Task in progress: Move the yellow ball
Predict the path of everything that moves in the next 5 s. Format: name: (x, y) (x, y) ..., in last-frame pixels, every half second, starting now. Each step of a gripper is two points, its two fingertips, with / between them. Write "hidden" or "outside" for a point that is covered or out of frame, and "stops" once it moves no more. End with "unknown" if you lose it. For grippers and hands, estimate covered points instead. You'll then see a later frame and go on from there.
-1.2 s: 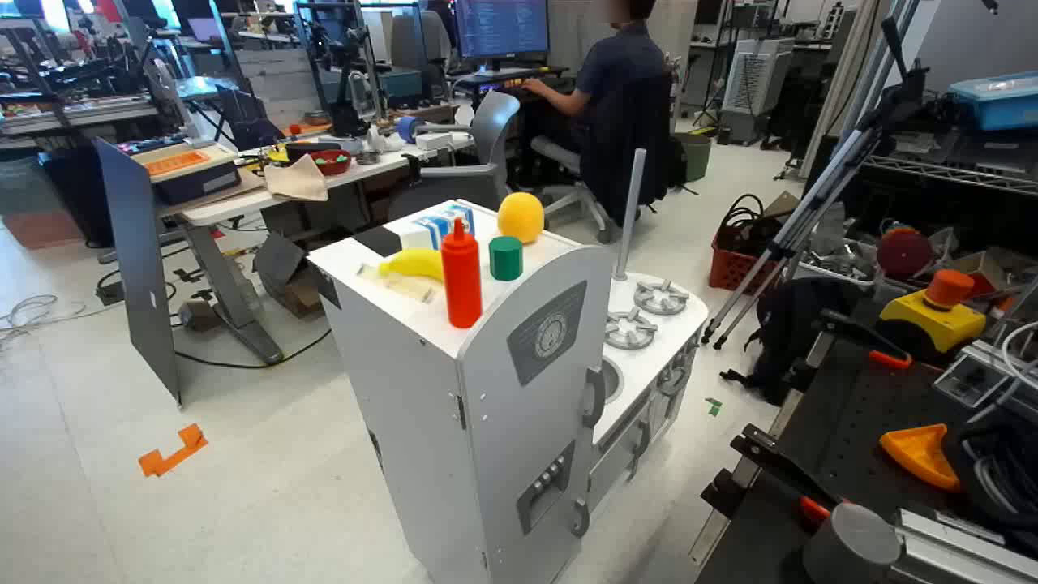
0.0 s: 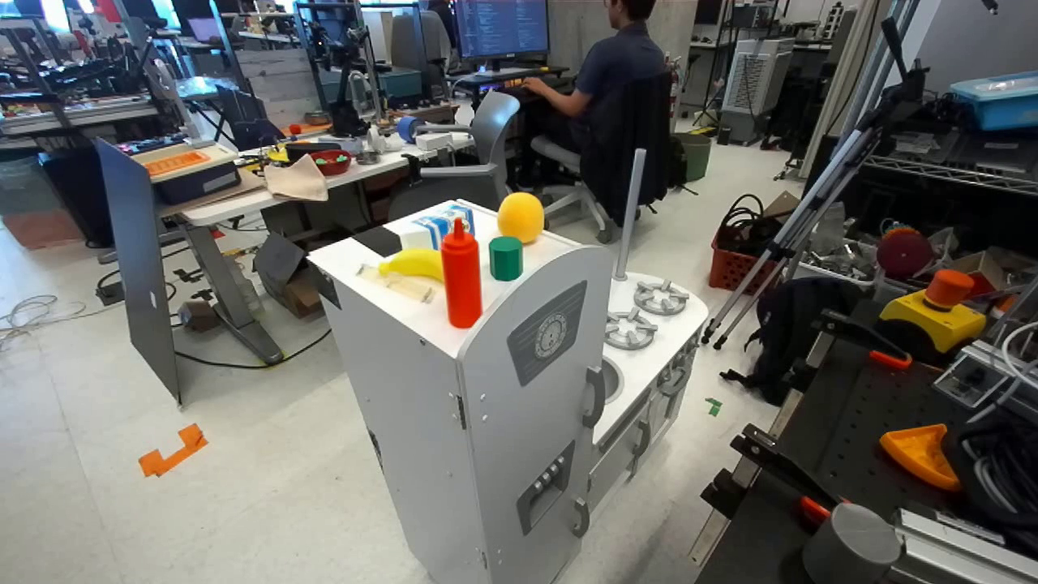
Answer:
yellow ball: (521, 217) (521, 217) (521, 217) (521, 217) (521, 217) (521, 217) (521, 217) (522, 217) (521, 205) (506, 183) (486, 178)
gripper: outside (778, 42)/(754, 43) (617, 121)/(567, 107) (547, 173)/(490, 162) (535, 191)/(476, 184) (542, 189)/(481, 188) (558, 204)/(497, 207) (556, 216)/(497, 219) (541, 222)/(511, 224) (515, 188)/(499, 187) (495, 193)/(479, 192)

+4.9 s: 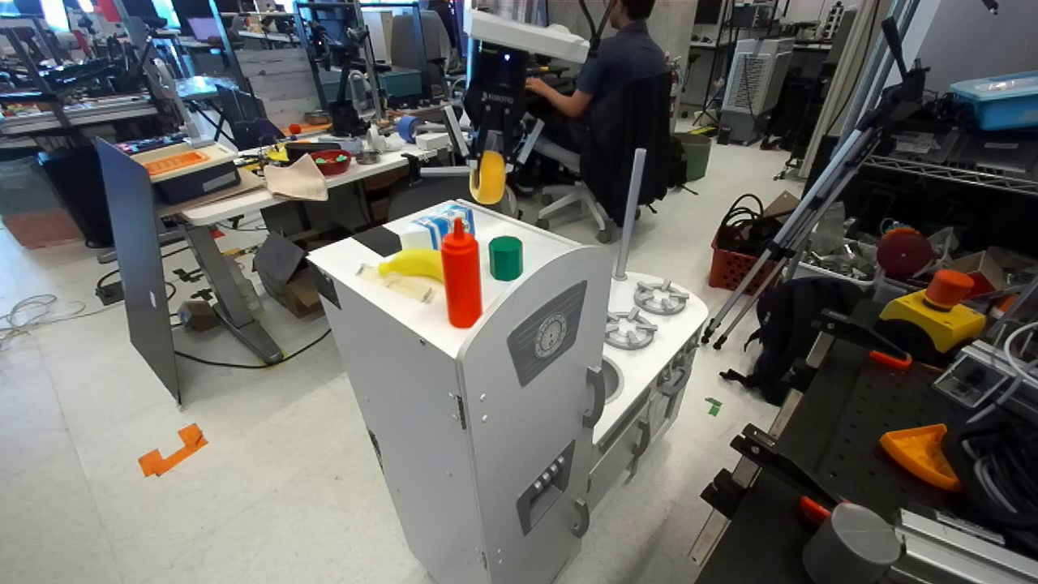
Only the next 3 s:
yellow ball: (488, 177) (474, 184) (471, 190) (473, 200) stops
gripper: (497, 191)/(481, 190) (481, 199)/(465, 198) (478, 203)/(463, 202) (481, 213)/(466, 212) (489, 210)/(456, 207) (492, 183)/(433, 175) (474, 131)/(414, 119)

